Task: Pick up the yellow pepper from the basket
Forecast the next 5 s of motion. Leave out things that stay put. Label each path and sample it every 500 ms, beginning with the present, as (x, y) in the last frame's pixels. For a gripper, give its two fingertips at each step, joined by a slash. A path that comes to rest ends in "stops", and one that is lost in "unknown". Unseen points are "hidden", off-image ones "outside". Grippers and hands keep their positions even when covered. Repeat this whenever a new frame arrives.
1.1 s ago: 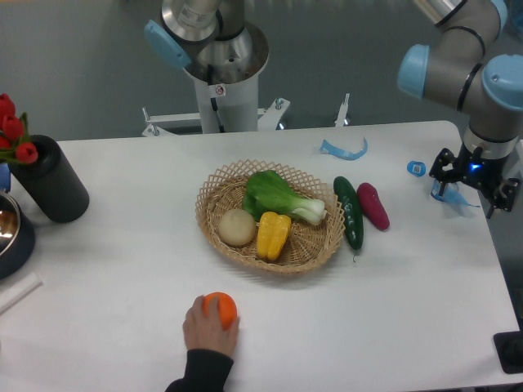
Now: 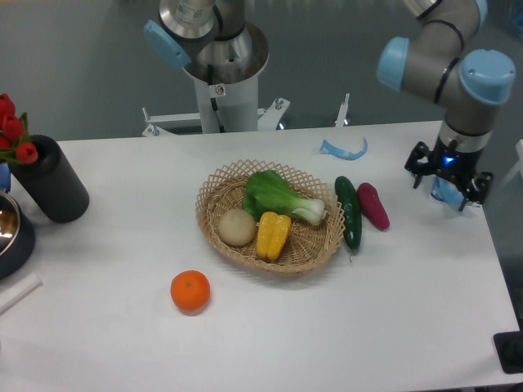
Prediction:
yellow pepper: (273, 235) (273, 235) (273, 235) (273, 235) (273, 235) (273, 235) (273, 235) (272, 236) (275, 235) (302, 236) (348, 239)
gripper: (461, 206)/(419, 186) (410, 211)/(368, 192) (359, 231)/(316, 212) (317, 248)/(273, 233) (299, 254)/(256, 240) (295, 254)/(253, 242) (294, 255)/(252, 244) (288, 257)/(250, 248) (275, 254)/(264, 251) (296, 251)/(283, 249) (353, 257)/(338, 256)

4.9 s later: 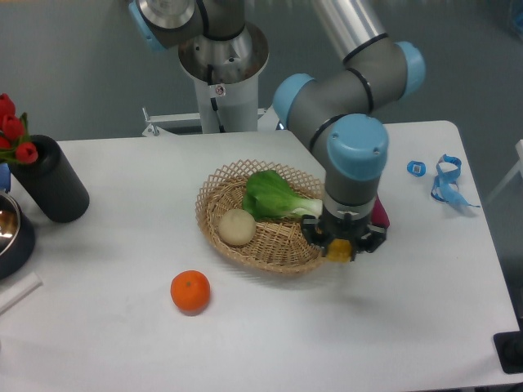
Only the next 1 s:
yellow pepper: (342, 238) (391, 246) (422, 230)
gripper: (349, 255)/(334, 253) (396, 265)/(381, 262) (425, 248)/(410, 242)

